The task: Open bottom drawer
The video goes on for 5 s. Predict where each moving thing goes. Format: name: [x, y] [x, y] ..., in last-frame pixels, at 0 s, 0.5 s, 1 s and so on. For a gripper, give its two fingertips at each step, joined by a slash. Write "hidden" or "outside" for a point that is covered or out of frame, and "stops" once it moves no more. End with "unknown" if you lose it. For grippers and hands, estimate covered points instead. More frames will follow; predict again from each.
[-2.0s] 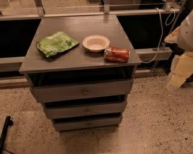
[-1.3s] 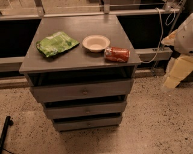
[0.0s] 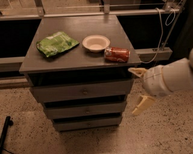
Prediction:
robot gripper with tan fingers: [128, 69]/[132, 114] [119, 78]/[124, 121] [116, 79]/[125, 121] [109, 85]/[120, 125] [102, 92]/[115, 129] [97, 99]/[112, 134] [96, 106]/[112, 138] [98, 110]/[114, 140] [98, 113]/[115, 141] [94, 115]/[109, 141] [91, 118]/[105, 142]

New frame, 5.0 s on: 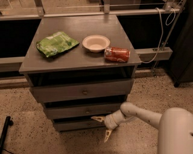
robot gripper with tan fingers: [91, 118]/[105, 142] [92, 119]/[105, 143] [94, 121]/[105, 145] [96, 120]/[106, 144] [98, 119]/[106, 143] [99, 118]/[107, 142] [101, 117]/[108, 140] [102, 115]/[109, 139] [104, 115]/[110, 138] [105, 114]/[109, 136] [103, 115]/[107, 134]

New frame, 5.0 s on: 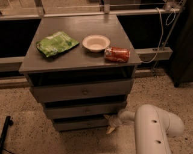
grey wooden drawer: [88, 123] [88, 123] [88, 124] [88, 125] [88, 127] [88, 127] [88, 127] [88, 128] [88, 128] [89, 131] [89, 133]
robot gripper with tan fingers: [103, 115]/[107, 134] [103, 116]/[104, 129] [103, 117]/[104, 126] [103, 116]/[106, 131] [104, 114]/[107, 137] [103, 115]/[108, 138] [103, 117]/[108, 139] [103, 121]/[108, 140] [103, 126]/[107, 141] [104, 131]/[108, 145] [104, 137]/[109, 151]

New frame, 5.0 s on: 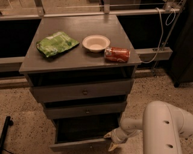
grey wooden drawer: [89, 133] [89, 133] [89, 133] [89, 133] [89, 133] [89, 133] [89, 134] [90, 138] stops
robot gripper with tan fingers: [104, 137]/[109, 151] [104, 133]/[109, 147] [105, 130]/[108, 138] [106, 129]/[107, 131] [103, 130]/[105, 132] [102, 132]/[103, 134] [102, 137]/[104, 138] [105, 143]/[106, 145] [107, 144]/[108, 146] [109, 144]/[110, 146] [111, 143]/[112, 146]

